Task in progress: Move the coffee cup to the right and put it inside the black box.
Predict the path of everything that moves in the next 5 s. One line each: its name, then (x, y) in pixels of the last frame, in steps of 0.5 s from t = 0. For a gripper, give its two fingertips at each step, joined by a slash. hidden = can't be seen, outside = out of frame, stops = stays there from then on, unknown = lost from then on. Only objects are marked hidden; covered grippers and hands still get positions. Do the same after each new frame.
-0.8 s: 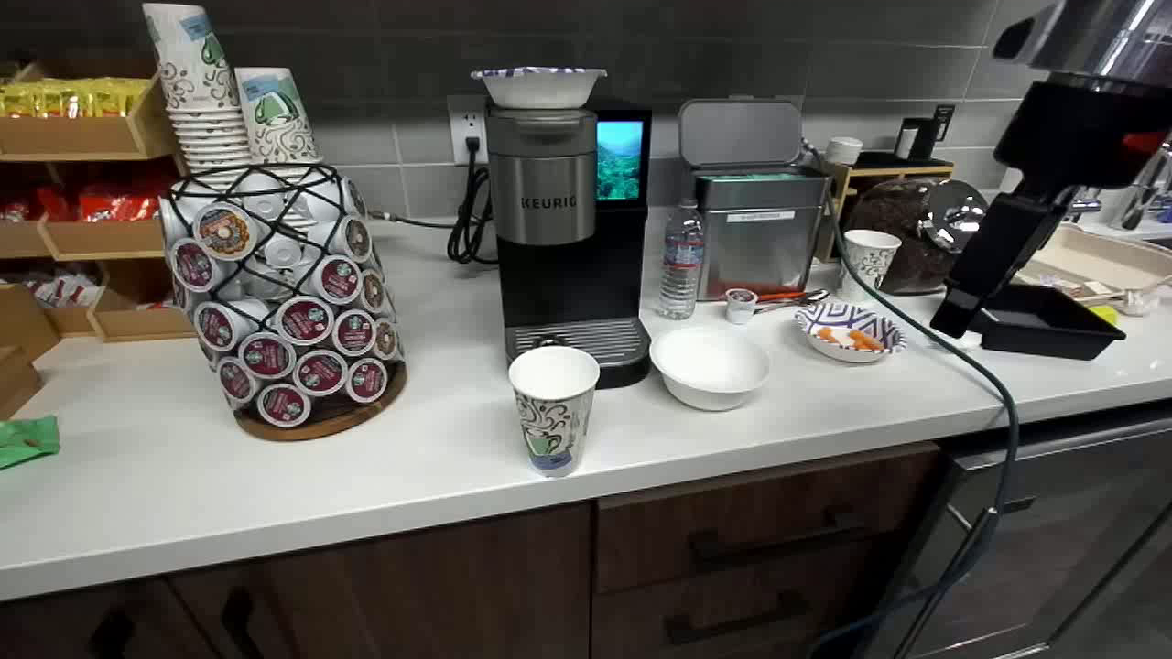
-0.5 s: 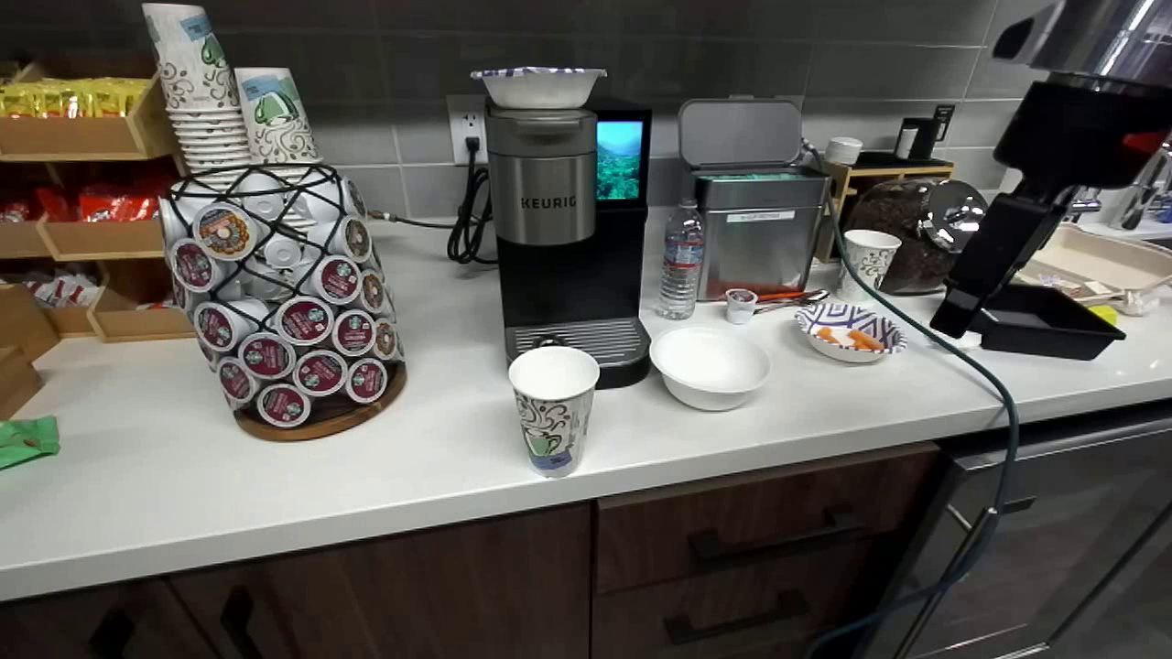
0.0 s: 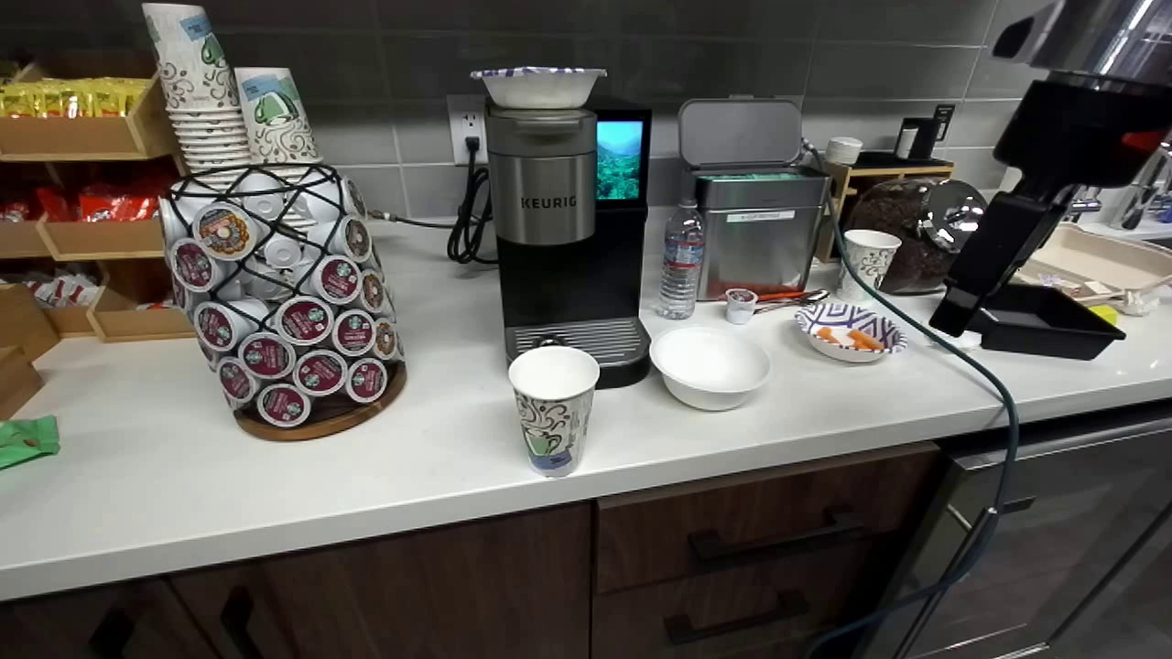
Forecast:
patterned paper coffee cup: (553, 408) (553, 408) (553, 408) (553, 408) (553, 408) (553, 408) (553, 408) (553, 408) (552, 408) (546, 400) (607, 378)
gripper: (974, 297)/(943, 326) (873, 261)/(804, 262) (782, 253)/(710, 243) (718, 273)/(641, 258) (664, 324)/(587, 311) (641, 339)/(565, 326) (635, 381)/(553, 370) (641, 371)/(563, 354) (610, 383)/(572, 375) (591, 380)/(588, 380) (612, 346)/(609, 345)

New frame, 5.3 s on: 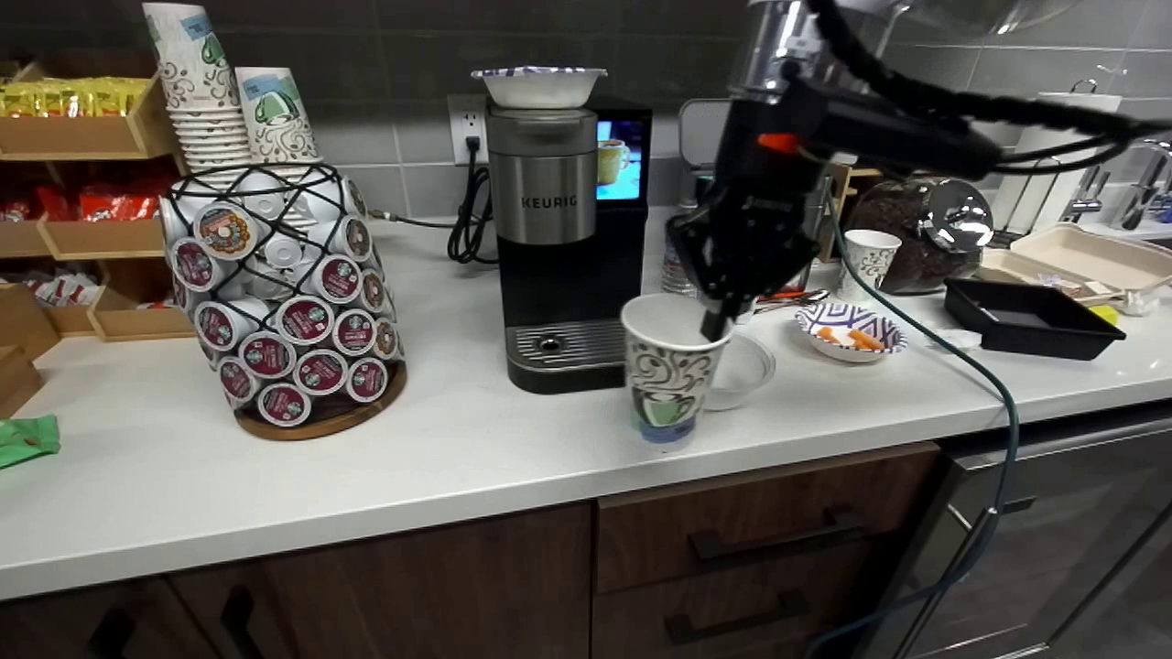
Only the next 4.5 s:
patterned paper coffee cup: (672, 364) (826, 360) (913, 347) (968, 330) (1022, 312) (1049, 293) (1066, 274) (1081, 258) (1065, 280) (1059, 287)
gripper: (711, 333)/(708, 333) (917, 331)/(913, 331) (917, 327)/(914, 327) (1040, 325)/(1036, 324) (1062, 298)/(1058, 298) (1155, 275)/(1151, 274) (1160, 234)/(1157, 233) (1108, 248)/(1107, 247) (1074, 273)/(1071, 270) (1100, 241)/(1083, 223)

